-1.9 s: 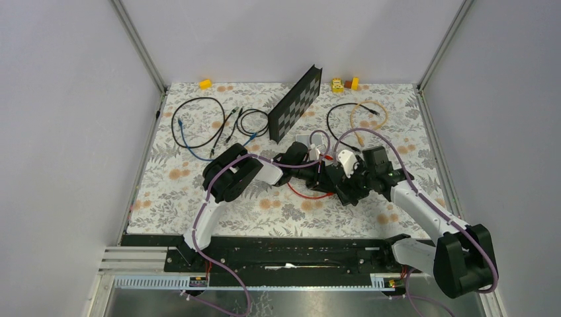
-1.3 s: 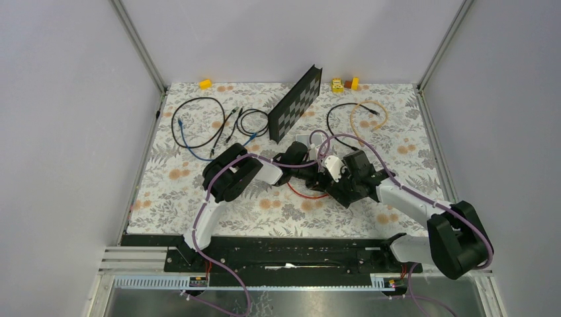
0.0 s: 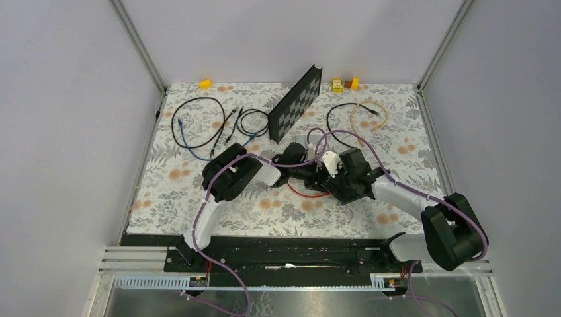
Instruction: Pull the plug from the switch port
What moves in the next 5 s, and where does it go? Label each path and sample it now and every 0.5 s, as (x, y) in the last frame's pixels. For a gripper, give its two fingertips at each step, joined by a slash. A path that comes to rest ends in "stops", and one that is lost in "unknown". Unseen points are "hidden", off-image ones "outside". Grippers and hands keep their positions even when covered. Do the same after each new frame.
red ethernet cable: (309, 176) (309, 174) (307, 175) (303, 175) (300, 175) (299, 175) (299, 175) (300, 175) (297, 175) (293, 174) (301, 173)
robot's left gripper: (333, 190)/(334, 189) (333, 188)/(334, 188) (331, 188)/(331, 188) (328, 187)/(329, 187) (322, 185)/(328, 186) (307, 168)/(317, 178) (241, 140)/(258, 150) (207, 138)/(226, 141) (203, 139)/(221, 141) stops
robot's right gripper: (336, 193)/(348, 177) (337, 191)/(349, 175) (338, 189)/(350, 174) (342, 187)/(355, 173) (346, 187)/(360, 173) (341, 179)/(353, 165) (308, 195)/(315, 179) (282, 197)/(288, 182) (280, 197)/(284, 186) (281, 196)/(281, 196) (291, 196)/(291, 196)

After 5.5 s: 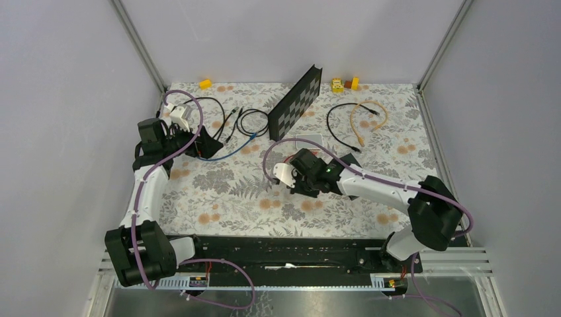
red ethernet cable: (309, 171) (327, 167) (337, 161) (345, 147) (356, 125) (373, 91) (369, 98) (367, 115) stops
robot's right gripper: (305, 189)/(305, 189) (328, 190)/(329, 189) (333, 195)/(334, 187) (333, 187)/(333, 187) (335, 149)/(336, 148) (362, 113)/(363, 113) (354, 110)/(354, 110) (345, 125)/(349, 123) (333, 132)/(352, 124) (321, 121)/(331, 118) (312, 126)/(319, 127)

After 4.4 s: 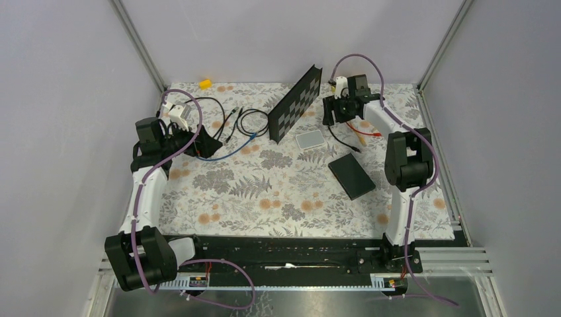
small light grey box: (309, 140) (308, 142) (307, 144) (304, 147) (303, 149) (302, 152) stops
robot's right gripper: (323, 123)/(336, 119) (313, 127)/(320, 128) (311, 131)/(316, 132) (312, 138)/(317, 139) (303, 135)/(308, 136) (293, 143)/(298, 143) (292, 145)/(303, 141) (320, 152)/(338, 141) (347, 196)/(364, 179) (350, 198)/(365, 179) (364, 192)/(379, 173)

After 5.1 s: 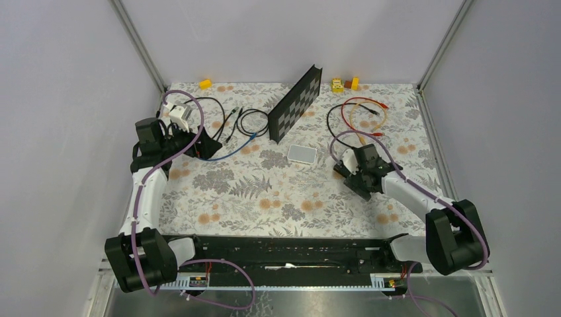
black network switch: (356, 173) (364, 164) (366, 160) (356, 157) (345, 154) stops
robot's left gripper: (204, 138)/(222, 144) (204, 138)/(222, 144) (204, 138)/(222, 144) (204, 138)/(222, 144) (202, 139)/(221, 146) (191, 137)/(213, 141) (181, 141)/(205, 141) (170, 139)/(198, 141) (176, 151)/(203, 153) (181, 154)/(207, 157) (180, 154)/(206, 158)
robot's right gripper: (368, 191)/(383, 172) (383, 183)/(399, 165) (386, 176)/(396, 167) (374, 171)/(381, 163) (359, 175)/(371, 161) (366, 157)/(386, 146) (368, 153)/(393, 147) (368, 155)/(394, 147) (368, 166)/(394, 156) stops

